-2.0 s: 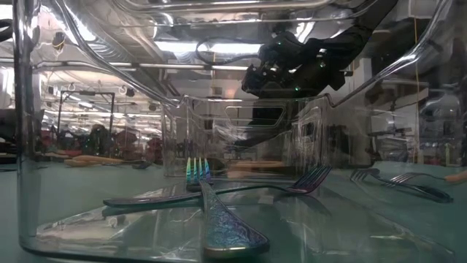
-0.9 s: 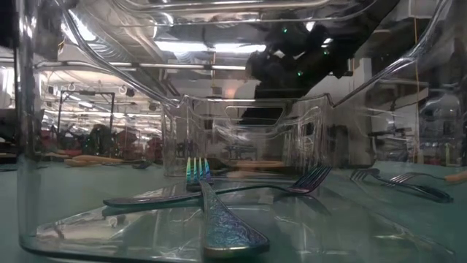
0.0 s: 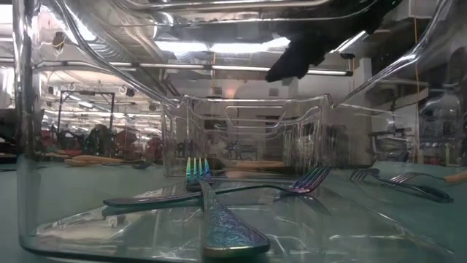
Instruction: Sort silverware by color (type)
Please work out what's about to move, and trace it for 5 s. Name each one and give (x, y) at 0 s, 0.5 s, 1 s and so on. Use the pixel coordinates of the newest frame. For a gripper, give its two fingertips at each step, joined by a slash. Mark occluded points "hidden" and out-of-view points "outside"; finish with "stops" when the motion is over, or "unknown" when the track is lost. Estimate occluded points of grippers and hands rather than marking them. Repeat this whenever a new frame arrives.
clear plastic bin: (247, 130) (247, 130) (247, 130) (247, 130) (247, 130) (249, 130) (256, 130) stops
iridescent fork: (218, 210) (218, 210) (218, 210) (218, 210) (220, 210) (226, 212) (231, 214) stops
iridescent fork: (219, 191) (219, 191) (219, 191) (219, 191) (219, 191) (223, 191) (231, 192) stops
iridescent fork: hidden hidden (230, 42) (212, 125) (218, 167) (210, 194) (216, 194) stops
robot's left gripper: outside outside (263, 59)/(264, 58) (256, 127)/(257, 126) (252, 140)/(257, 136) (250, 141)/(260, 135) (264, 98)/(273, 89) (266, 26)/(273, 14) outside outside outside
robot's right gripper: (270, 76)/(269, 80) (284, 78)/(282, 82) (284, 79)/(282, 82) (284, 79)/(282, 83) (284, 79)/(282, 83) (284, 79)/(282, 83) (293, 63)/(291, 68) (325, 40)/(320, 47) (359, 23)/(350, 31) stops

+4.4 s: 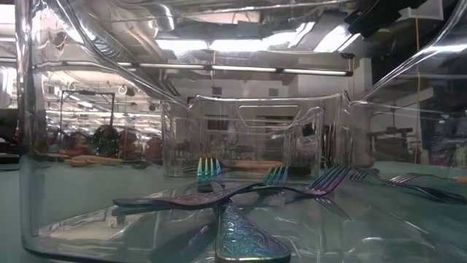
robot's left gripper: outside outside outside outside outside outside outside outside outside outside (233, 30)/(232, 30)
robot's right gripper: (362, 21)/(353, 30) (362, 22)/(353, 31) (362, 22)/(353, 31) (363, 22)/(353, 31) (362, 22)/(353, 31) (362, 22)/(353, 31) (363, 22)/(353, 31) (362, 22)/(353, 31) (362, 22)/(353, 31) (363, 22)/(353, 30) (378, 40)/(369, 48)

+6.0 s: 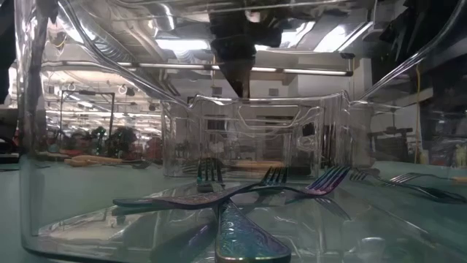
wooden-handled fork: (252, 101) (247, 126) (241, 151) (241, 164) stops
robot's left gripper: (243, 105)/(243, 105) (229, 133)/(229, 133) (222, 155)/(222, 155) (224, 154)/(223, 156) (227, 147)/(226, 149) (232, 108)/(232, 108) (227, 60)/(226, 58) (222, 45)/(220, 42) stops
robot's right gripper: (410, 56)/(401, 63) (409, 56)/(401, 63) (409, 56)/(401, 63) (409, 56)/(401, 63) (412, 60)/(404, 67) (421, 87)/(412, 90) (438, 122)/(426, 123) outside/(458, 168) (455, 171)/(442, 169) (461, 192)/(447, 189) (456, 189)/(454, 189)

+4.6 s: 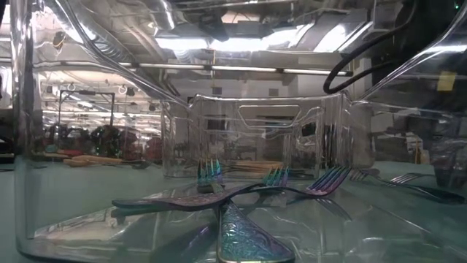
wooden-handled fork: (441, 178) (445, 176) hidden hidden hidden (252, 123) (254, 138) (257, 147) (257, 148) (257, 151) (251, 162)
robot's left gripper: (223, 45)/(221, 42) (222, 45)/(219, 42) (186, 12)/(182, 7) outside outside outside outside outside outside outside outside
robot's right gripper: (461, 192)/(447, 189) (458, 185)/(455, 184) (440, 102)/(440, 102) (327, 18)/(327, 19) (251, 31)/(251, 31) (241, 108)/(241, 108) (244, 131)/(244, 131) (245, 136)/(245, 136) (244, 136)/(244, 136) stops

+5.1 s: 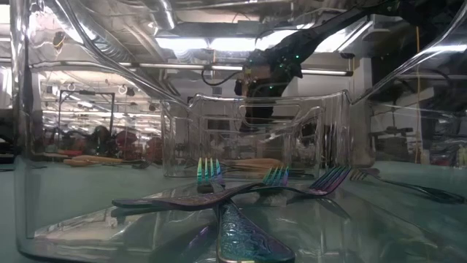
robot's left gripper: outside outside (36, 39)/(19, 34) outside outside outside outside outside outside outside outside
robot's right gripper: (242, 134)/(243, 135) (242, 134)/(243, 135) (236, 109)/(236, 111) (258, 73)/(255, 75) (274, 56)/(270, 60) (271, 55)/(268, 59) (271, 55)/(268, 59) (271, 55)/(268, 59) (271, 55)/(267, 59) (272, 54)/(268, 58) outside/(299, 6)

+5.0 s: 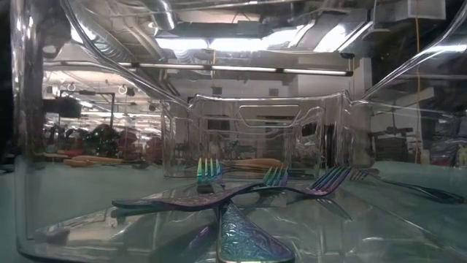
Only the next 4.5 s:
iridescent fork: (217, 196) (217, 196) (217, 196) (217, 196) (217, 196) (223, 198) (247, 205) (262, 206) (277, 207) (288, 208)
iridescent fork: (22, 164) (59, 98) (82, 58) hidden hidden (189, 76) (191, 190) (190, 192) stops
robot's left gripper: outside (59, 118)/(57, 118) outside outside (260, 19)/(261, 16) (232, 73)/(235, 69) (222, 90)/(228, 79) (223, 83)/(229, 71) (224, 10)/outside outside
robot's right gripper: outside/(299, 6) (347, 14)/(341, 19) (374, 50)/(367, 54) (375, 58)/(368, 61) (373, 57)/(367, 60) (371, 57)/(365, 60) (371, 57)/(365, 60) (374, 54)/(372, 60) (369, 39)/(374, 47) (380, 60)/(389, 66)

